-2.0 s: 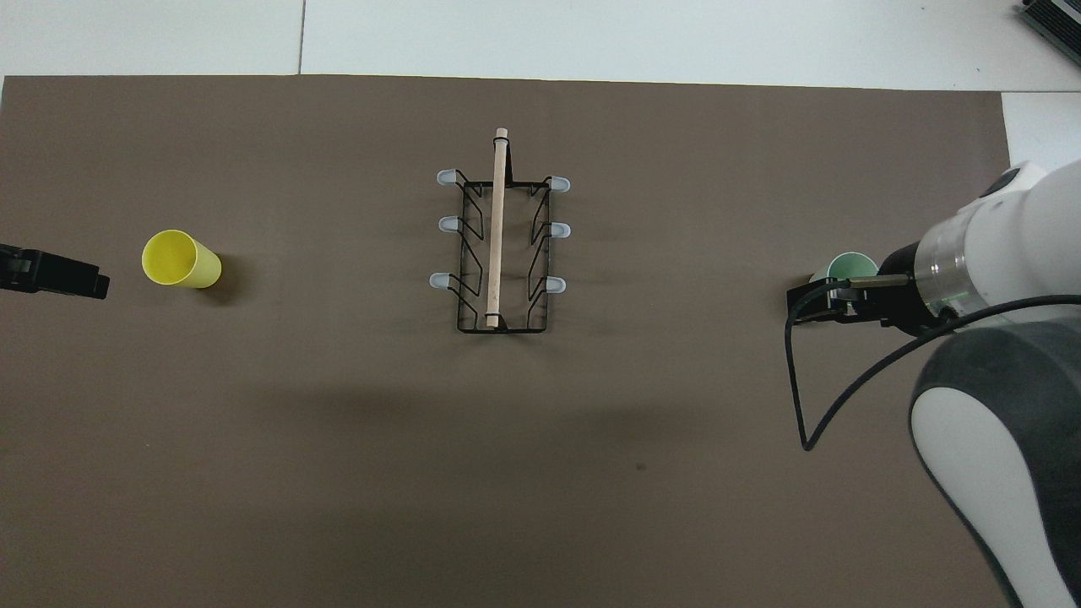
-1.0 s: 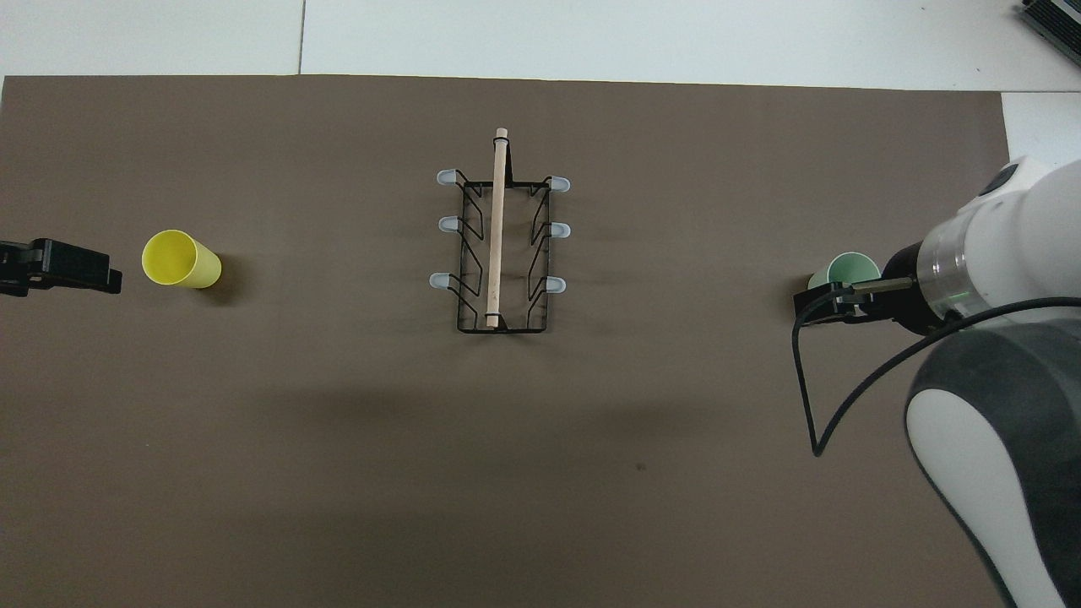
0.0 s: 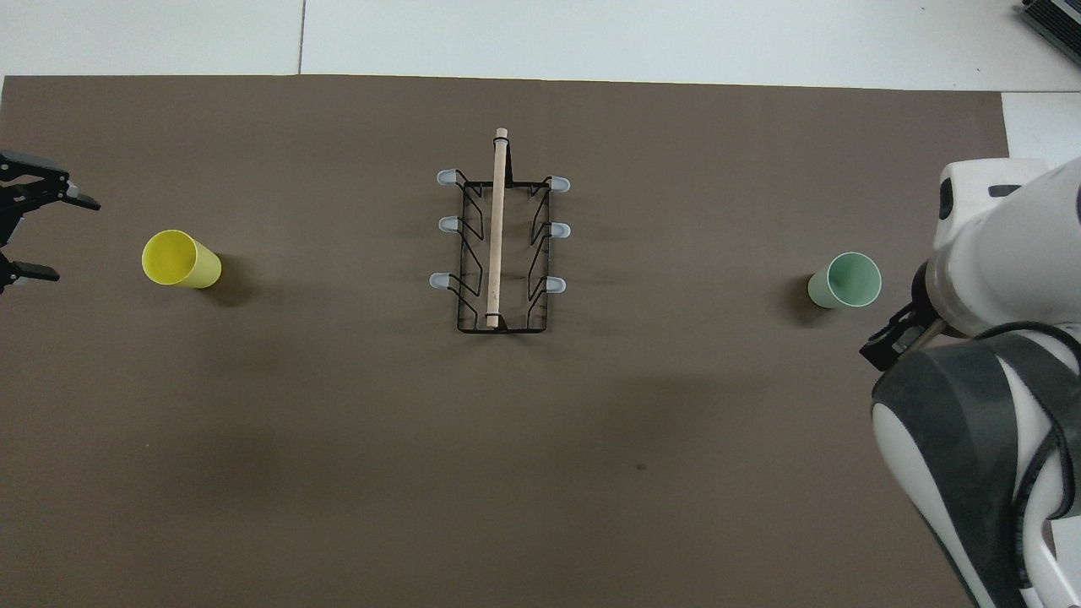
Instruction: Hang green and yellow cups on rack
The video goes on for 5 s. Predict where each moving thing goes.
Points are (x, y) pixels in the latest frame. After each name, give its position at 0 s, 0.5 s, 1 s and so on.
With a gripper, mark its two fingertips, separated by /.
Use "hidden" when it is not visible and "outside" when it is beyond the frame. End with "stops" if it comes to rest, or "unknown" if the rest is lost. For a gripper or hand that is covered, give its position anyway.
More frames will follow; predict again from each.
yellow cup: (181, 260) (181, 260) (181, 260) (181, 260) (185, 258) (196, 250) (204, 231) (201, 204) (209, 210) (251, 221) (353, 243)
robot's left gripper: (86, 198)/(54, 266) (88, 186)/(82, 250) (110, 203)/(114, 260) (139, 226)/(144, 280) (170, 236)/(183, 289) (197, 232)/(215, 284) (215, 224)/(227, 260) (203, 184)/(210, 226) (210, 179)/(201, 222) (262, 189)/(238, 227) (350, 204)/(320, 239)
robot's right gripper: (948, 284)/(885, 344) (980, 286)/(925, 353) (958, 283)/(926, 360) (868, 275)/(859, 347) (832, 263)/(837, 330) (806, 264)/(816, 325) (797, 251)/(812, 308) (808, 252)/(822, 308) (811, 252)/(829, 306) (819, 250)/(840, 302) (827, 250)/(848, 302)

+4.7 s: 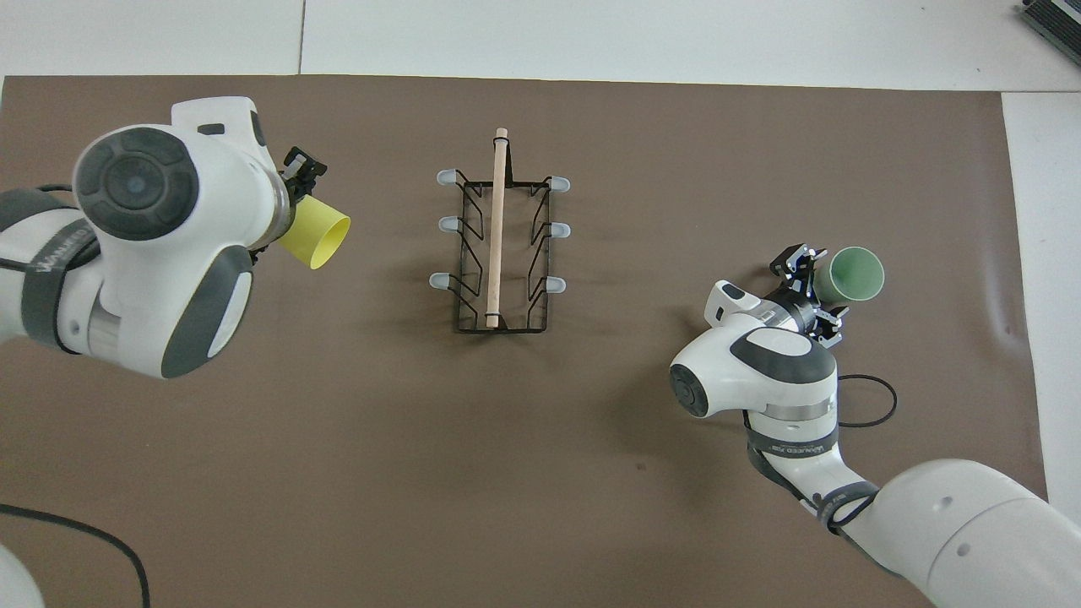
yellow cup: (313, 230) (391, 255) hidden hidden (448, 287) stops
green cup: (850, 277) (850, 276) (858, 278) (867, 283) (851, 281) hidden hidden hidden (625, 262) (635, 262) (617, 272)
robot's left gripper: (303, 192)/(275, 229) (378, 217)/(348, 252) (422, 247)/(391, 278) (442, 247)/(400, 286) (424, 228)/(362, 270) (311, 217)/(230, 235) (194, 242)/(107, 239) (134, 262)/(46, 250) stops
robot's right gripper: (821, 253)/(841, 305) (830, 251)/(852, 302) (837, 260)/(852, 295) (843, 258)/(852, 296) (828, 254)/(825, 297) (798, 257)/(782, 302) (742, 269)/(717, 314) (660, 244)/(633, 290) (612, 232)/(590, 283) (617, 236)/(598, 290) (605, 235)/(582, 288)

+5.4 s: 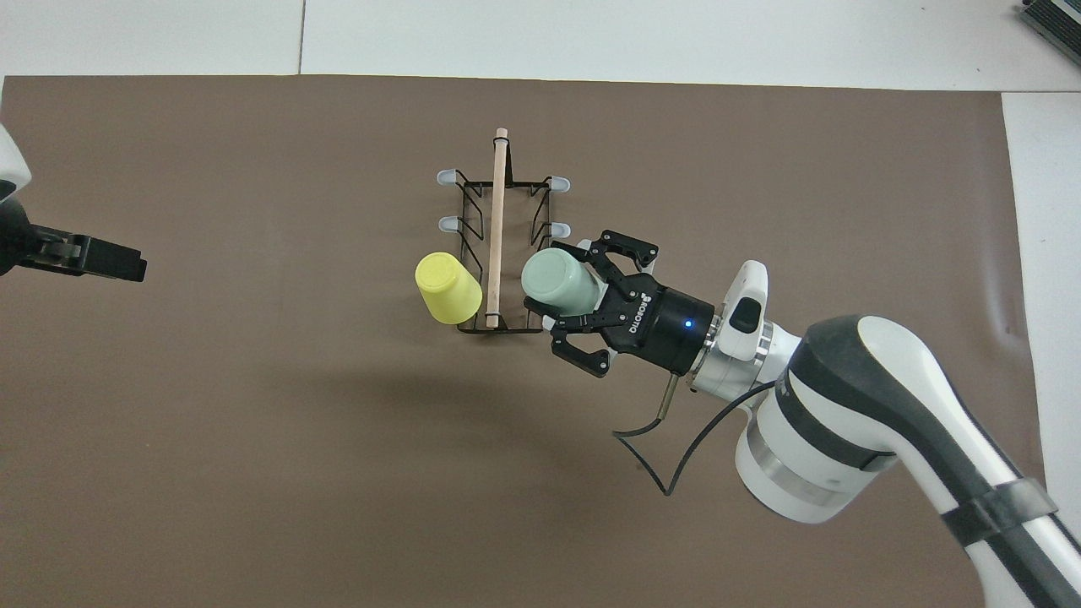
green cup: (559, 282) (552, 274) (537, 278) (538, 284) (542, 287) (545, 290) (542, 291) (551, 301) (549, 299) (540, 289) (542, 290)
robot's right gripper: (550, 248)/(525, 298) (541, 242)/(517, 289) (529, 248)/(505, 292) (531, 251)/(508, 293) (536, 263)/(513, 302) (545, 259)/(512, 314) (557, 241)/(518, 296) (588, 201)/(551, 273) (682, 205)/(663, 286) (791, 270)/(788, 346) (849, 284)/(819, 344)

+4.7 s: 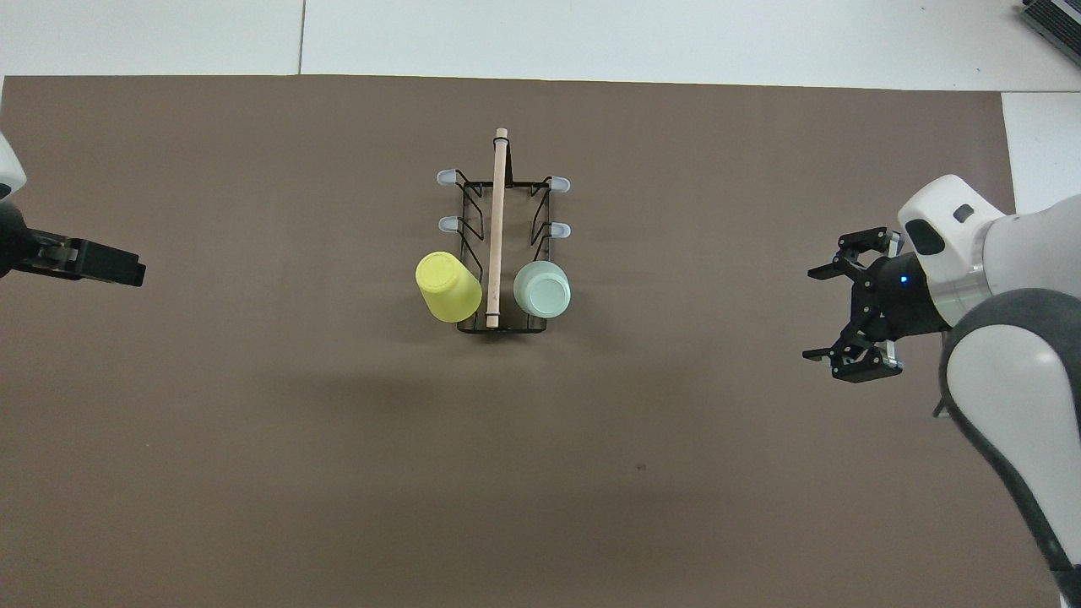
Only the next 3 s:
robot's left gripper: (133, 273)/(45, 261) (133, 273)/(46, 262) (130, 272)/(42, 262) (124, 272)/(36, 261) (110, 273)/(22, 261) stops
robot's right gripper: (815, 279)/(810, 352) (859, 290)/(816, 338) (892, 314)/(827, 331) (917, 342)/(841, 344) (917, 331)/(840, 329) (911, 326)/(835, 323) (910, 323)/(833, 321)

